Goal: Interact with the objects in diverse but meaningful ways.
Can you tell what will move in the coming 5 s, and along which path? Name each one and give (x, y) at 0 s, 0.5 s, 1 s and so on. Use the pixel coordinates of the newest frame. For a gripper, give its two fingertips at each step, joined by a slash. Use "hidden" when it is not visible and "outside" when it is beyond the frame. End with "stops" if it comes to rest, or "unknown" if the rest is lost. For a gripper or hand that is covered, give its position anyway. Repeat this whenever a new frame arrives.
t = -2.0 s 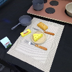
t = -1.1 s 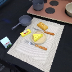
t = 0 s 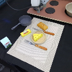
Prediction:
toy bread loaf: (43, 26) (43, 26) (43, 26) (43, 26) (43, 26) (44, 26) (45, 25) (47, 24) (51, 20) (50, 21) (46, 24)
gripper: (39, 10)/(45, 5) (40, 16)/(45, 11) (40, 21)/(45, 16) (39, 24)/(44, 19) (39, 26)/(44, 21) (39, 27)/(44, 22) (41, 27)/(45, 23) (44, 25)/(47, 22) (48, 20)/(52, 17) (47, 20)/(51, 16) (42, 23)/(47, 20)

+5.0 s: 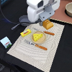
toy bread loaf: (46, 24) (39, 32) (29, 43) (27, 49) (27, 52) (27, 53) (27, 53) stops
gripper: (42, 23)/(48, 19) (34, 31)/(41, 28) (25, 41)/(32, 38) (22, 48)/(29, 45) (23, 51)/(30, 48) (23, 52)/(30, 49) (22, 52)/(32, 48) (23, 52)/(34, 47) (27, 49)/(36, 42) (32, 47)/(38, 38) (35, 43)/(38, 33)

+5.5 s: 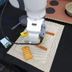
yellow cheese wedge: (37, 37) (37, 37) (37, 37) (37, 37) (37, 37) (37, 37) (37, 37) (38, 35) (42, 31) (47, 26) (48, 22)
gripper: (37, 38)/(38, 29) (40, 36)/(38, 27) (39, 37)/(38, 28) (39, 38)/(37, 30) (38, 39)/(37, 31) (38, 39)/(36, 31) (38, 40)/(36, 32) (38, 38)/(37, 34) (43, 36)/(41, 31) (49, 28)/(47, 24) (50, 24)/(48, 20)

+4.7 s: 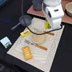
yellow cheese wedge: (48, 24) (48, 21) (46, 20) (44, 22) (44, 24) stops
gripper: (50, 26)/(48, 22) (50, 22)/(48, 19) (47, 21)/(45, 18) (45, 23)/(42, 20) (45, 24)/(43, 21) (50, 22)/(45, 17) (50, 21)/(45, 15) (43, 24)/(39, 17) (35, 28)/(32, 21) (30, 31)/(28, 24) (29, 33)/(27, 25)

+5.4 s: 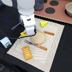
yellow butter box: (26, 33) (26, 33) (26, 33) (26, 33) (27, 32) (28, 31) (31, 27) (34, 22) (30, 24) (23, 30) (17, 36)
gripper: (28, 33)/(26, 25) (28, 33)/(25, 26) (27, 36)/(25, 28) (28, 36)/(25, 29) (27, 35)/(26, 30) (28, 34)/(27, 31) (34, 24)/(31, 22) (37, 18)/(34, 17) (33, 22)/(29, 21) (24, 30)/(20, 28) (16, 37)/(12, 35)

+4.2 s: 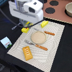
yellow butter box: (26, 27) (21, 33) (15, 38) (12, 42) (13, 44) (14, 46) (14, 46) stops
gripper: (30, 25)/(26, 24) (20, 33)/(16, 31) (14, 39)/(11, 37) (14, 41)/(11, 39) (14, 44)/(11, 42) (16, 46)/(10, 41) (15, 44)/(7, 37) (11, 42)/(8, 33) (8, 43)/(11, 33) (5, 44)/(12, 34) (4, 44)/(12, 35)

